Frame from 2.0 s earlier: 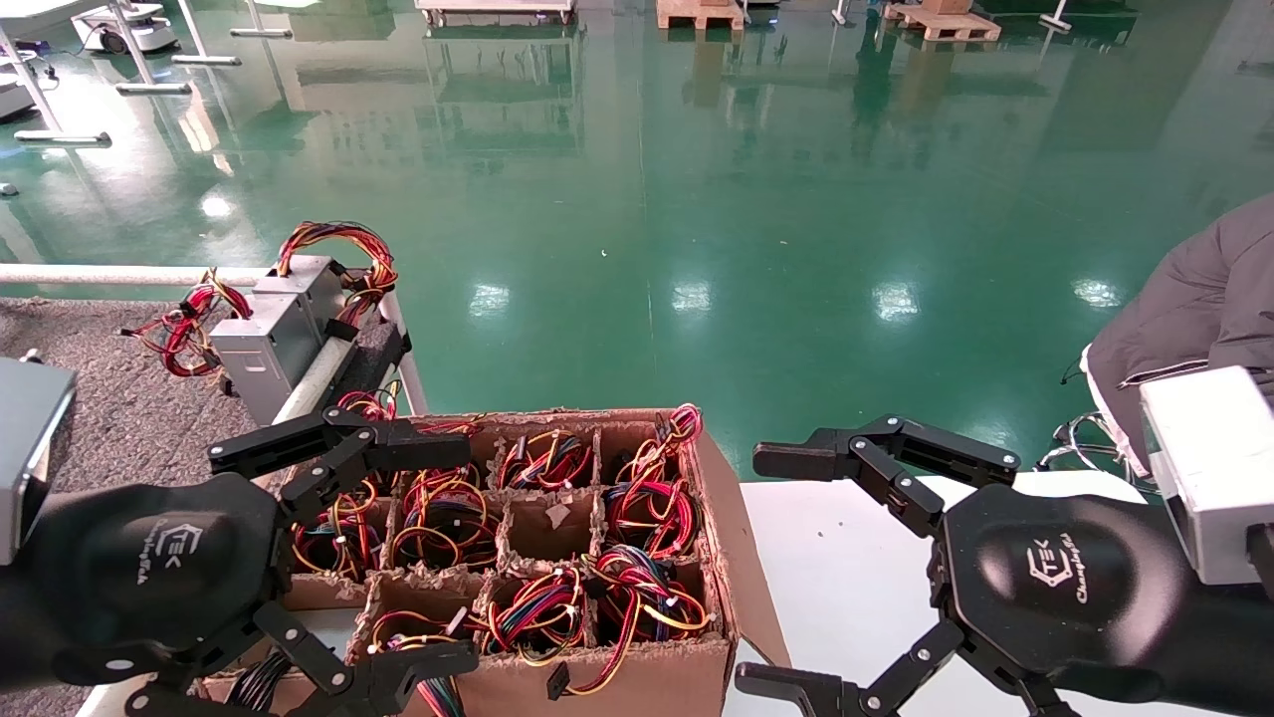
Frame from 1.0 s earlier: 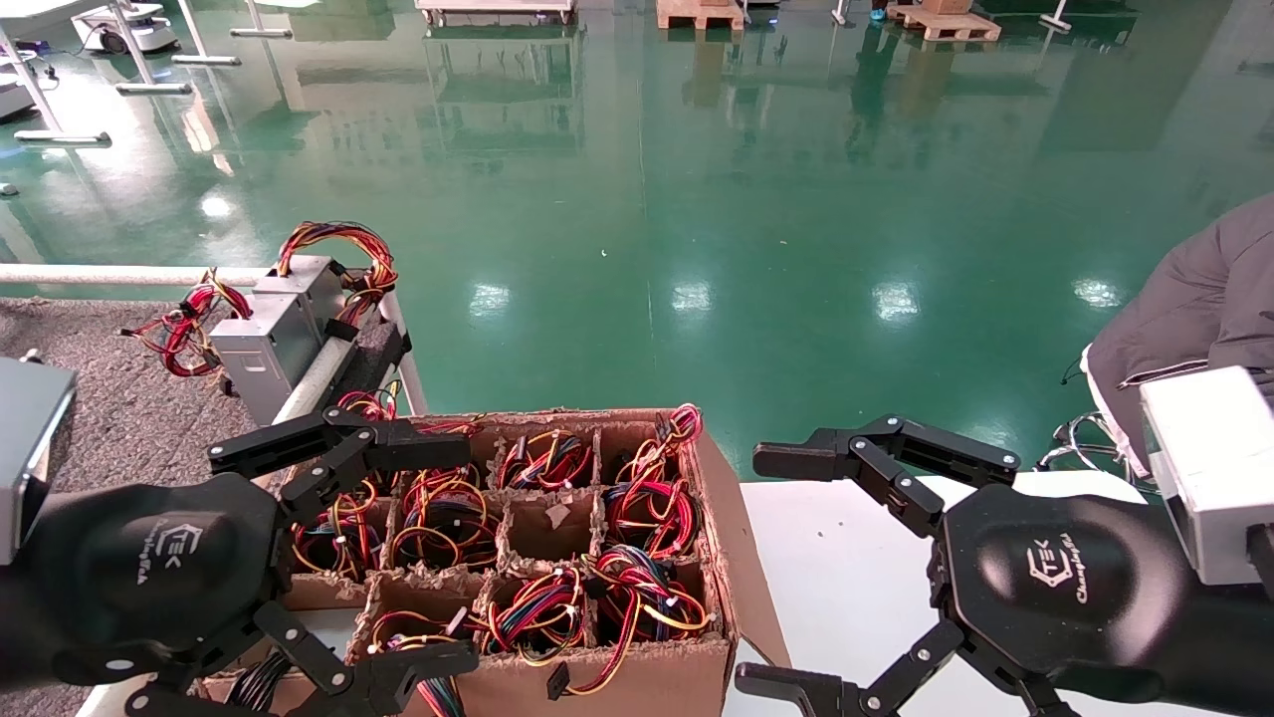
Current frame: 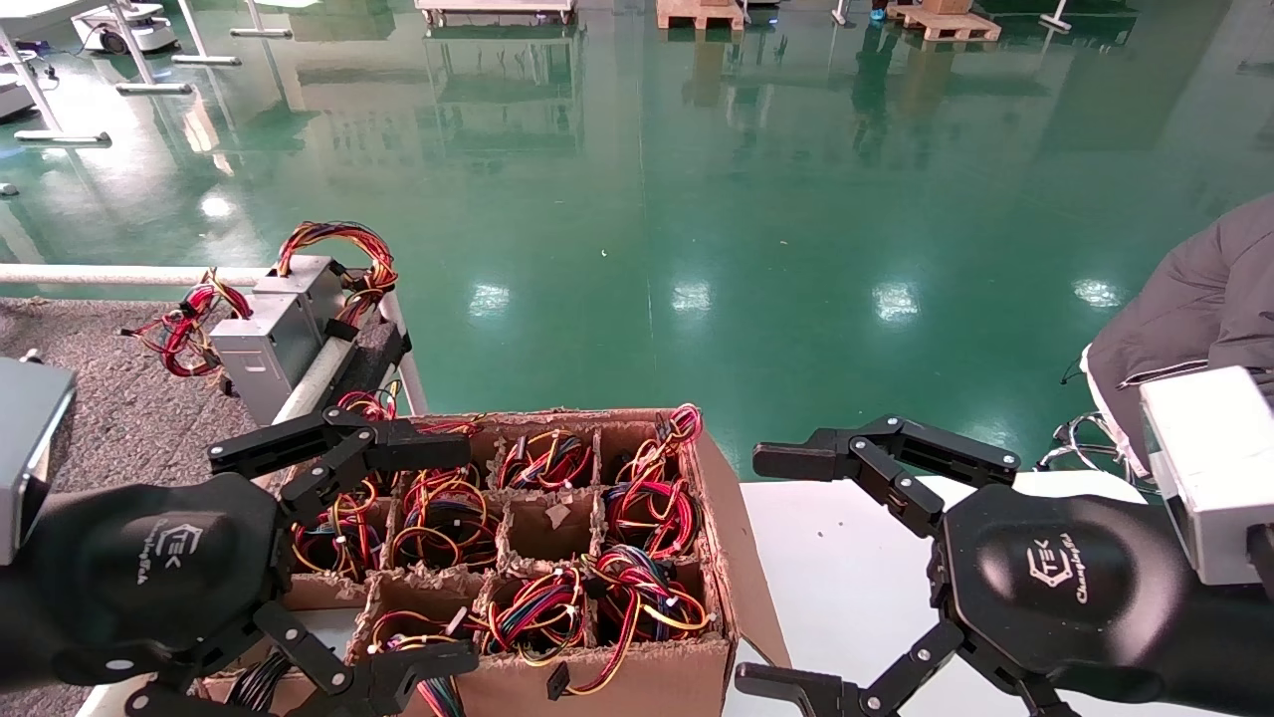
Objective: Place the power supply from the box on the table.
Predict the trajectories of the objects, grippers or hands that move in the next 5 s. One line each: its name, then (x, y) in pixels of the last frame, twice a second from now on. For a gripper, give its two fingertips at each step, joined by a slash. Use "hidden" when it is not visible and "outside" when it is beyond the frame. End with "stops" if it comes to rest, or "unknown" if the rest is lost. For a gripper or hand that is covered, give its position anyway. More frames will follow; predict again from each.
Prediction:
robot's left gripper: (506, 654)/(502, 482) (508, 679)/(508, 502) outside/(490, 599) (349, 678)/(419, 574) (348, 684)/(420, 581) outside/(439, 614) outside/(440, 656) outside/(437, 652) outside/(439, 629) outside/(444, 625) (406, 712)/(451, 621)

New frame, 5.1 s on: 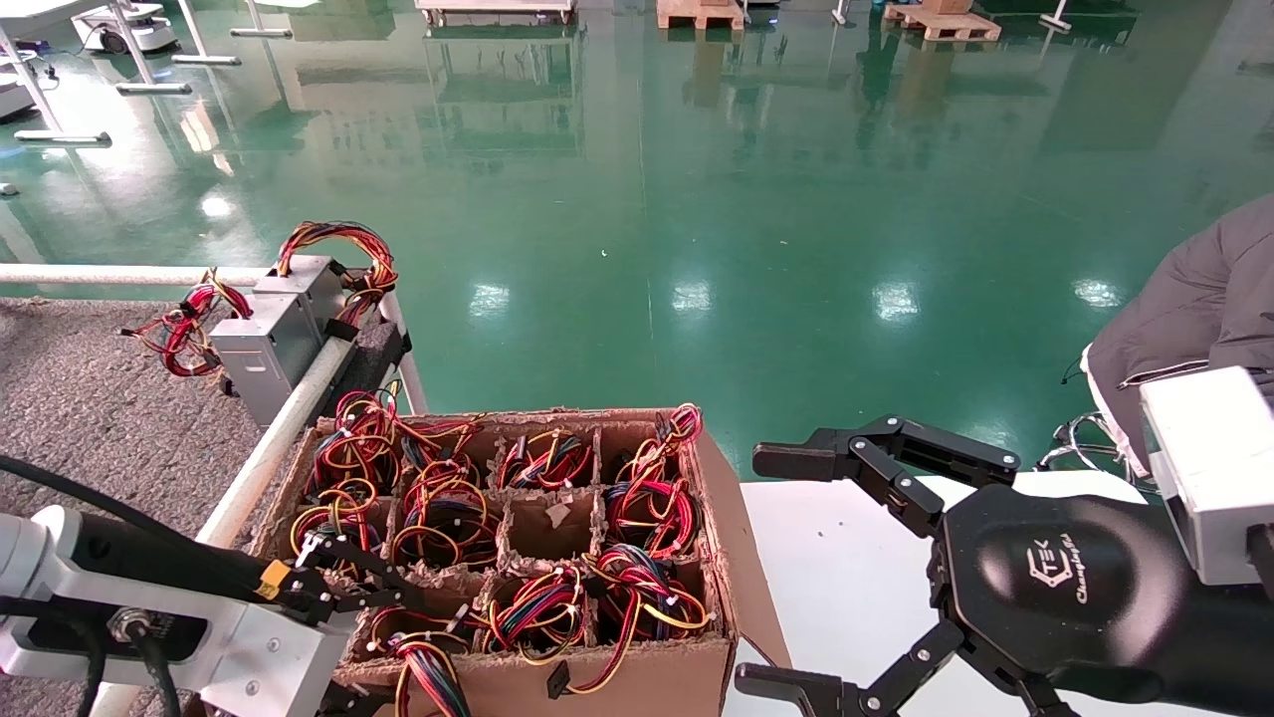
grey power supply with coloured cables: (422, 671) (426, 671) (425, 671) (423, 671) (422, 671) (420, 664) (416, 653) (412, 643) (407, 592) (398, 543) (379, 489)
robot's left gripper: (412, 704)/(452, 622) (428, 685)/(448, 644) (433, 669)/(442, 649) (428, 659)/(434, 646) (420, 656)/(423, 648) (418, 655)/(421, 647) (414, 645)/(417, 637) (404, 573)/(406, 566) (395, 473)/(396, 465) (377, 407)/(378, 399) (345, 330)/(345, 321)
robot's right gripper: outside/(916, 518) outside/(916, 518) outside/(916, 518) outside/(916, 518) outside/(916, 518) (911, 707)/(908, 525) (886, 659)/(887, 553) (876, 618)/(876, 585) (875, 606)/(875, 596) stops

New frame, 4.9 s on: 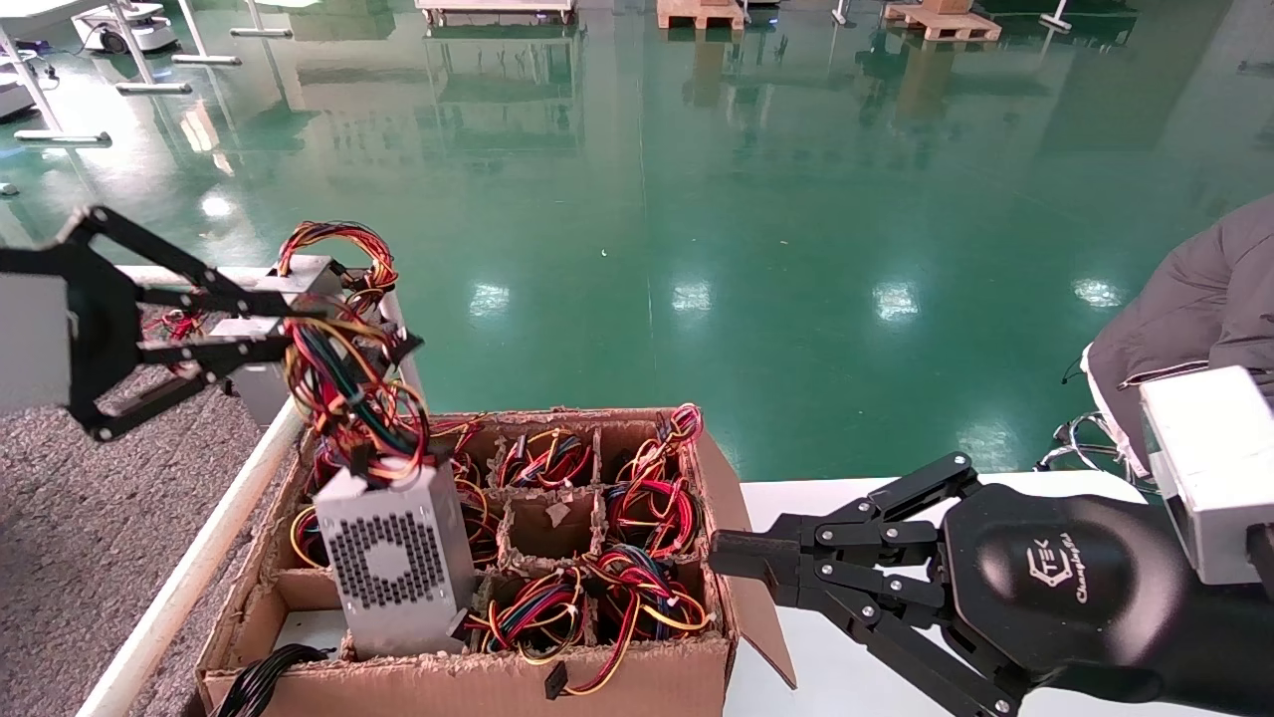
grey power supply with coloured cables: (386, 508) (350, 414) (312, 327) (253, 304) (185, 311) (140, 323) (157, 347) (166, 362) (180, 380) (189, 394) (194, 404)
robot's left gripper: (352, 348)/(352, 339) (315, 247)/(315, 238) (259, 130)/(257, 119) (173, 84)/(171, 73) (116, 118)/(113, 109) (99, 168)/(97, 160) (112, 205)/(111, 198) (128, 229)/(127, 222) (151, 249)/(150, 243) (178, 275)/(178, 268) (191, 293)/(191, 286)

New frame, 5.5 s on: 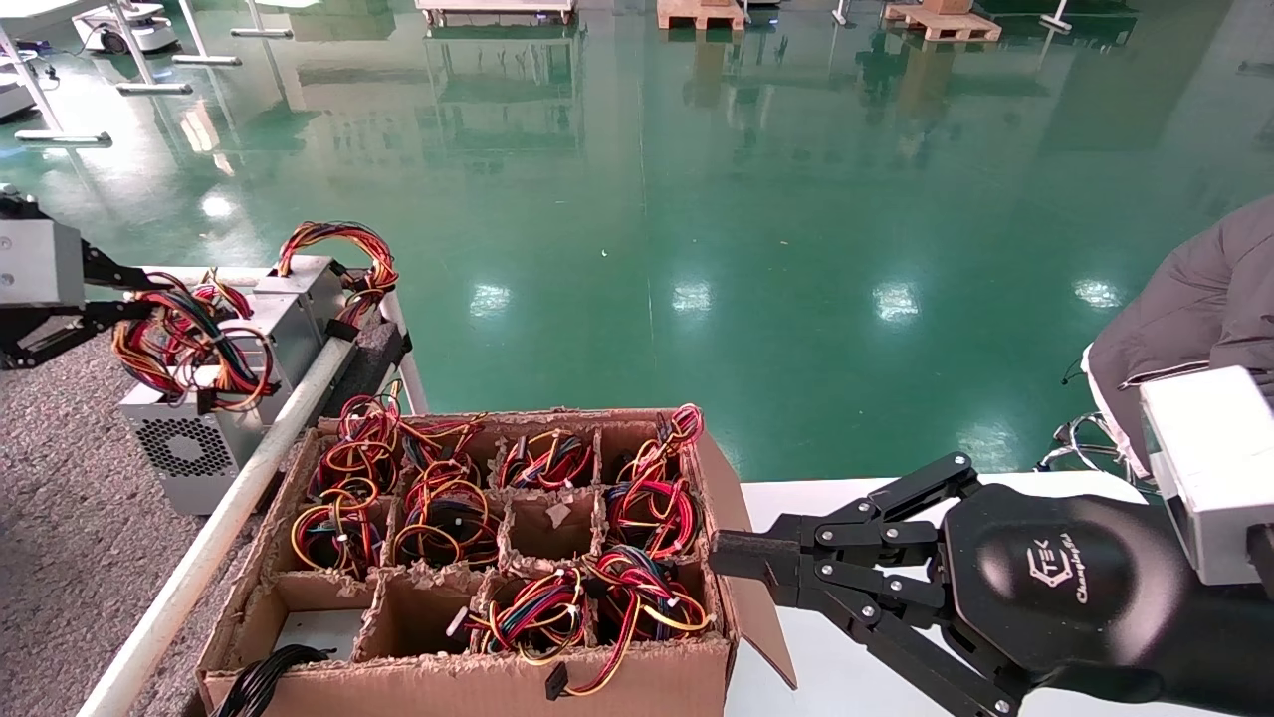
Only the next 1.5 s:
robot's left gripper: (202, 316)/(202, 309) (209, 331)/(209, 324) stops

